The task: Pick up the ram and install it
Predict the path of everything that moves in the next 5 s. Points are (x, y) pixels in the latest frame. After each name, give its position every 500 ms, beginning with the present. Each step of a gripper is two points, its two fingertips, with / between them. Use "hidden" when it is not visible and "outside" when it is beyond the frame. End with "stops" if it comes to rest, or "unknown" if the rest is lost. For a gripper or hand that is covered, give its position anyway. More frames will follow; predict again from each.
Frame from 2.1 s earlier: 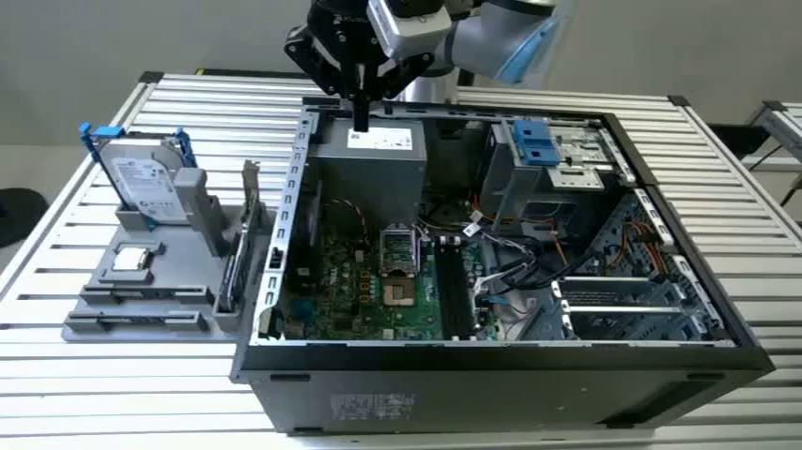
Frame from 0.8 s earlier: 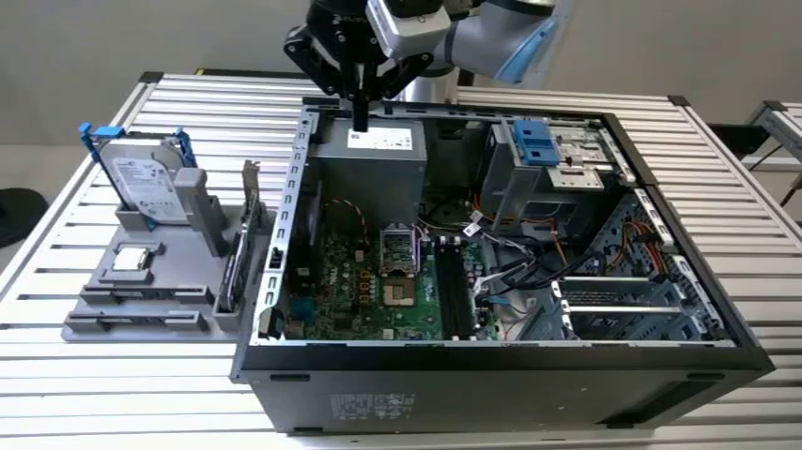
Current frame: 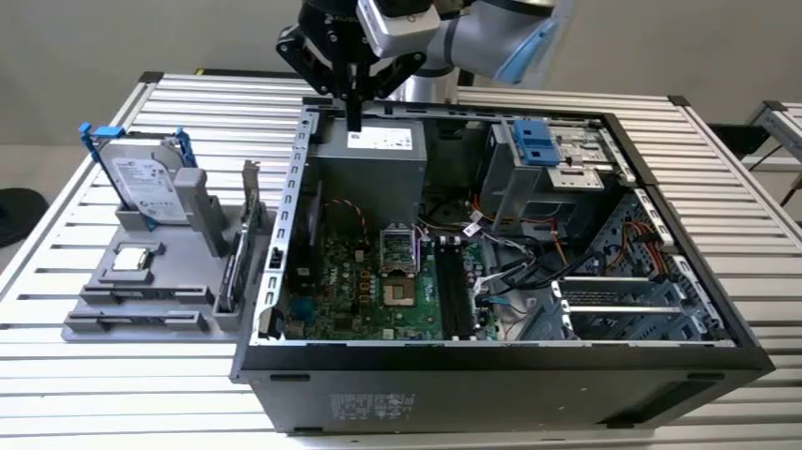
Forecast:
gripper: (355, 126)/(355, 126) (347, 126)/(347, 126) (340, 126)/(340, 126) (335, 125)/(335, 125) (329, 125)/(329, 125) (323, 125)/(323, 125) (317, 125)/(317, 125) (311, 125)/(311, 125) (306, 125)/(306, 125) (301, 124)/(301, 124) (295, 124)/(295, 124)

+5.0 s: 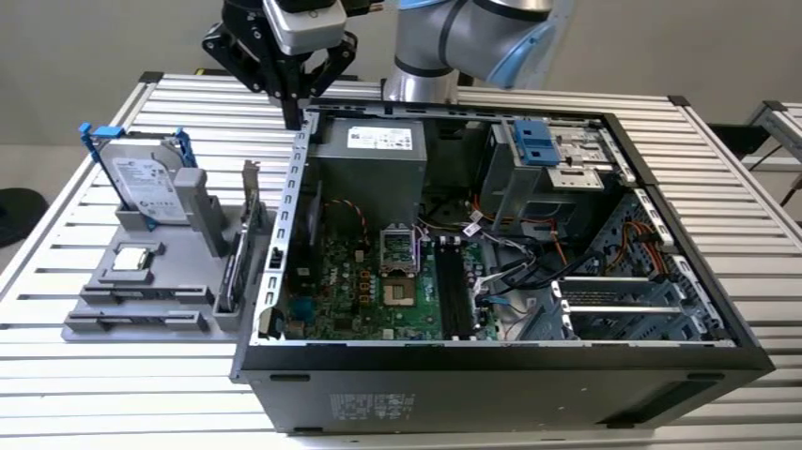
gripper: (295, 124)/(295, 124) (290, 124)/(290, 124) (284, 124)/(284, 124) (279, 124)/(279, 124) (274, 124)/(274, 124) (269, 124)/(269, 124) (264, 124)/(264, 124) (258, 123)/(258, 123) (252, 123)/(252, 123) (247, 123)/(247, 123) (242, 123)/(242, 123)

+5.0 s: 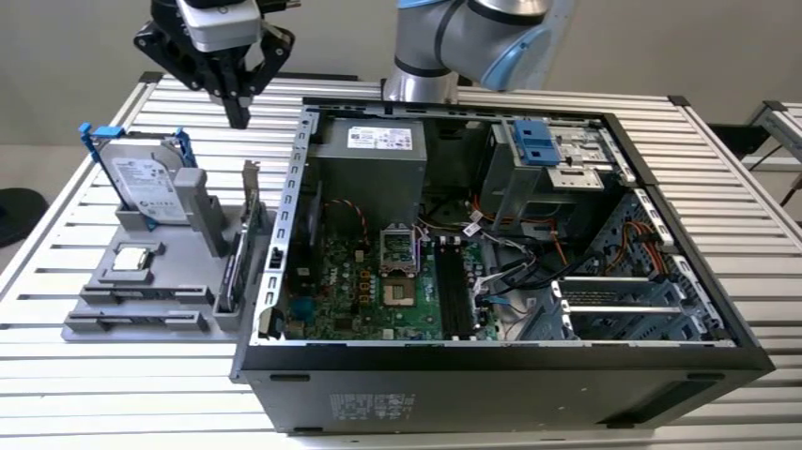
gripper: (242, 123)/(242, 123) (236, 123)/(236, 123) (231, 123)/(231, 123) (225, 123)/(225, 123) (220, 122)/(220, 122) (214, 122)/(214, 122) (209, 122)/(209, 122) (204, 122)/(204, 122) (199, 122)/(199, 122) (194, 122)/(194, 122) (188, 122)/(188, 122)

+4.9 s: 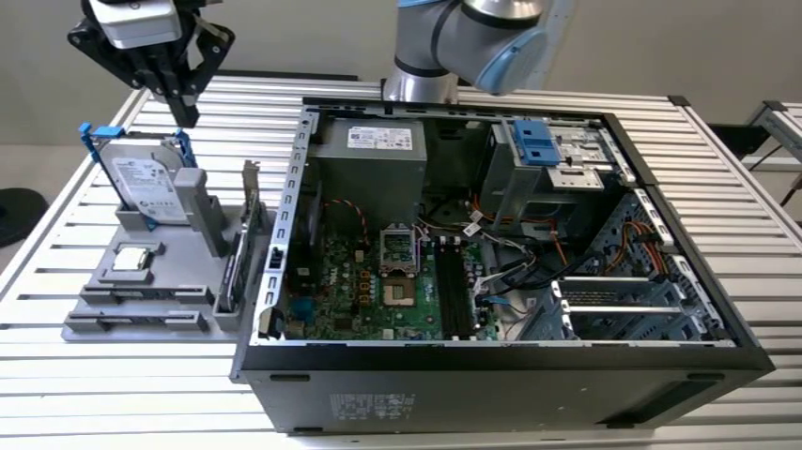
gripper: (189, 122)/(189, 122) (183, 122)/(183, 122) (176, 121)/(176, 121) (169, 121)/(169, 121) (164, 121)/(164, 121) (159, 121)/(159, 121) (152, 121)/(152, 121) (146, 121)/(146, 121) (139, 121)/(139, 121) (132, 121)/(132, 121) (126, 121)/(126, 121)

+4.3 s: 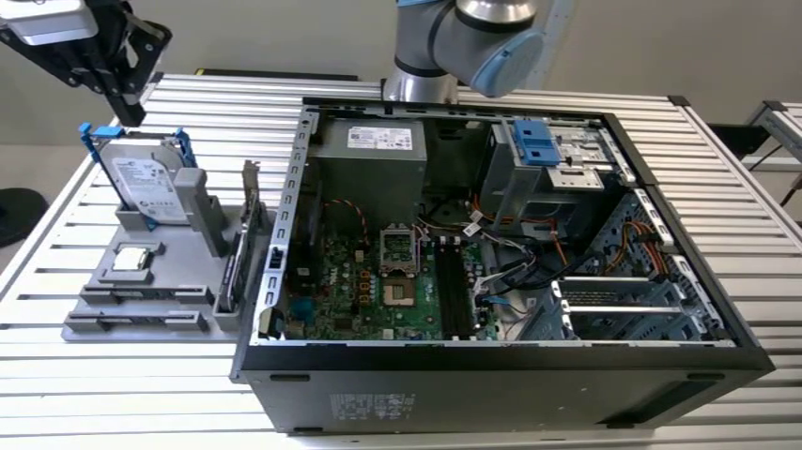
gripper: (135, 121)/(135, 121) (129, 121)/(129, 121) (122, 121)/(122, 121) (116, 120)/(116, 120) (111, 120)/(111, 120) (108, 121)/(108, 121) (107, 123)/(107, 123) (104, 127)/(104, 127) (102, 131)/(102, 131) (99, 134)/(99, 134) (97, 138)/(97, 138)

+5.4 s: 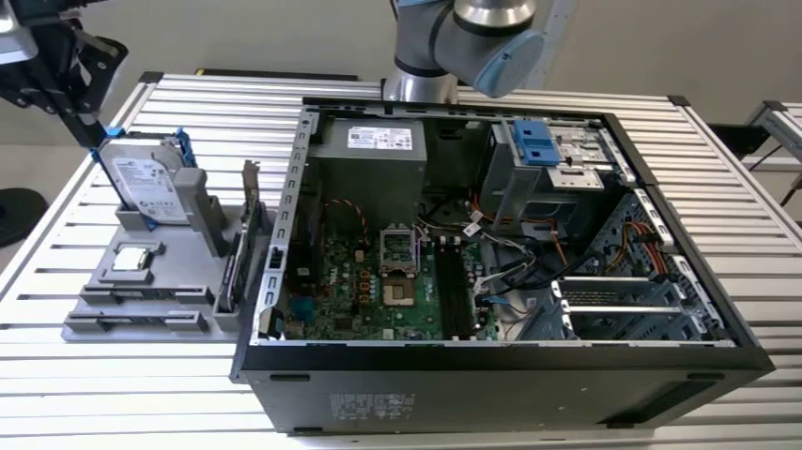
gripper: (95, 141)/(95, 141) (91, 147)/(91, 147) (87, 153)/(87, 153) (83, 159)/(83, 159) (79, 165)/(79, 165) (74, 171)/(74, 171) (70, 177)/(70, 177) (66, 183)/(66, 183) (62, 189)/(62, 189) (58, 195)/(58, 195) (55, 200)/(55, 200)

